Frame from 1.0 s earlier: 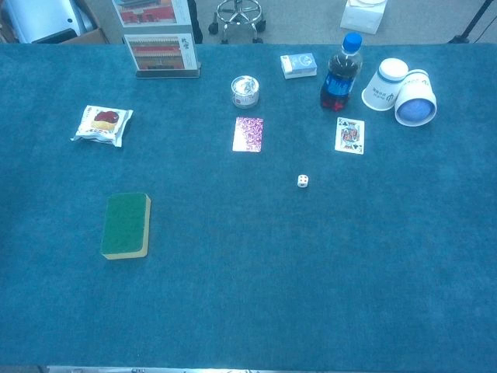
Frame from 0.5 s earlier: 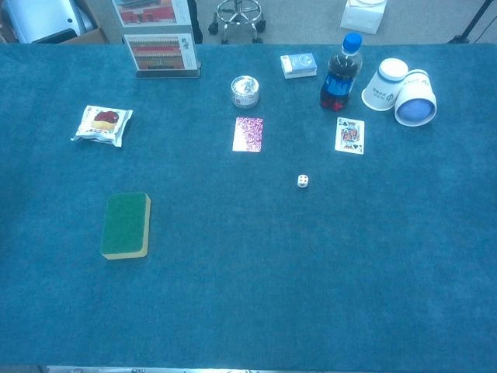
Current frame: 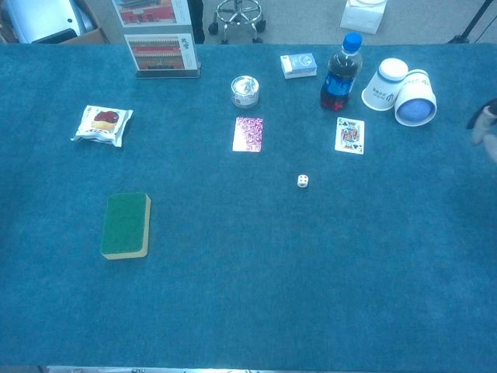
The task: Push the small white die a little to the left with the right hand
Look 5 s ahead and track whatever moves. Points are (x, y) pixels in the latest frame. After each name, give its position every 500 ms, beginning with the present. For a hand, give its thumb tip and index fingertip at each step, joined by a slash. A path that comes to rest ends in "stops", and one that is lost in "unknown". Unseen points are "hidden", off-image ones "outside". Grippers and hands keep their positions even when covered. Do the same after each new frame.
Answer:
small white die: (303, 181) (303, 181) (303, 181) (303, 181) (303, 181) (303, 181) (303, 181) (303, 181) (303, 181) (297, 180) (290, 181)
five-fingered robot hand: (495, 163)/(476, 142) (436, 155)/(413, 146) (391, 150)/(367, 146) (373, 157)/(350, 155) (374, 171)/(348, 166) (373, 183)/(330, 164) (372, 196)/(321, 174) (368, 204)/(319, 183) (360, 203)/(312, 182) (352, 200)/(303, 180) (342, 197)/(294, 175)

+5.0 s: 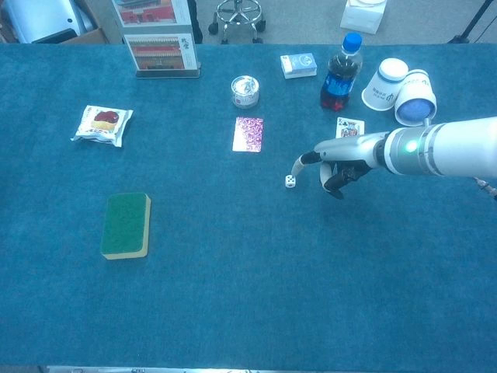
small white die: (290, 181) (290, 181) (290, 181) (290, 181) (290, 181) (288, 177) (286, 170) stops
five-fingered robot hand: (342, 197)/(294, 175) (341, 205)/(291, 184) (344, 208)/(294, 186) (344, 209)/(295, 187) (342, 209)/(294, 187) (339, 204)/(291, 182) (337, 192)/(290, 167) (341, 176)/(294, 148) (394, 151)/(345, 108) (448, 137)/(400, 80) outside

